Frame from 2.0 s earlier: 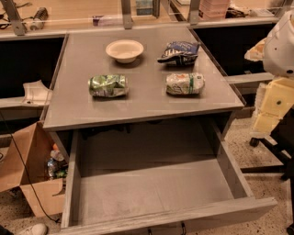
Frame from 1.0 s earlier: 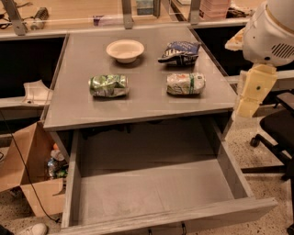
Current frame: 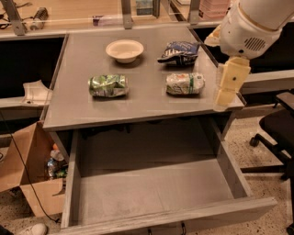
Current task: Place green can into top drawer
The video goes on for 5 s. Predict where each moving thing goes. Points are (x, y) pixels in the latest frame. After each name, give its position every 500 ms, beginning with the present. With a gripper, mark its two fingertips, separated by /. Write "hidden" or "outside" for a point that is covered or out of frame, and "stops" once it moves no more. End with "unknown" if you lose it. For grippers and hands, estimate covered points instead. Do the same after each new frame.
robot gripper with yellow fingers: (219, 109)/(206, 42) (197, 102)/(183, 40) (180, 99)/(165, 42) (175, 98)/(160, 42) (161, 93)/(146, 41) (157, 91)/(141, 41) (143, 86)/(125, 42) (140, 88)/(123, 43) (129, 92)/(113, 48) (127, 94)/(117, 49) (124, 96)/(117, 52)

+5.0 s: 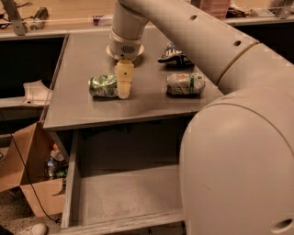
green can: (108, 86) (108, 86) (108, 86) (108, 86) (108, 86) (109, 86) (109, 87) (110, 87) (113, 84) (120, 79) (125, 78)
robot gripper with yellow fingers: (124, 96)/(117, 52) (122, 98)/(115, 54) (118, 101)/(108, 60) (115, 104)/(106, 65) (114, 103)/(106, 67) (112, 98)/(108, 75) (111, 96)/(108, 78) (112, 96)/(109, 77) (114, 94)/(112, 75) (122, 89)/(119, 70) (128, 89)/(124, 69)

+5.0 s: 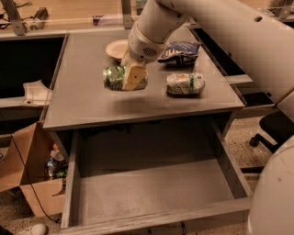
green can: (125, 78) (130, 82) (131, 93) (131, 106) (131, 120) (133, 124) (139, 133) (139, 137) (141, 148) (142, 156) (142, 161)
robot gripper with yellow fingers: (128, 89)/(124, 69) (132, 94)/(128, 72) (133, 106)/(129, 82) (132, 121)/(129, 95) (131, 136)/(128, 108) (132, 140)/(130, 112) (138, 148)/(137, 121) (138, 152)/(137, 126) (140, 162)/(139, 136) (141, 170)/(141, 145) (141, 174)/(141, 151)

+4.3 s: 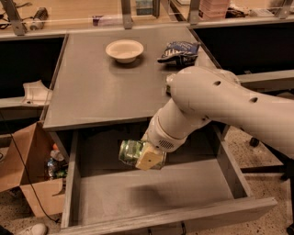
green can: (142, 155) (142, 160) (142, 165) (141, 170) (139, 173) (137, 180) (135, 185) (133, 187) (131, 189) stops
robot gripper with yellow fingers: (142, 168)/(141, 144) (141, 173)/(141, 149) (141, 177)/(141, 154) (140, 183)/(140, 160) (138, 186)/(139, 162) (136, 193)/(137, 170) (133, 198)/(135, 175) (131, 200)/(133, 177) stops

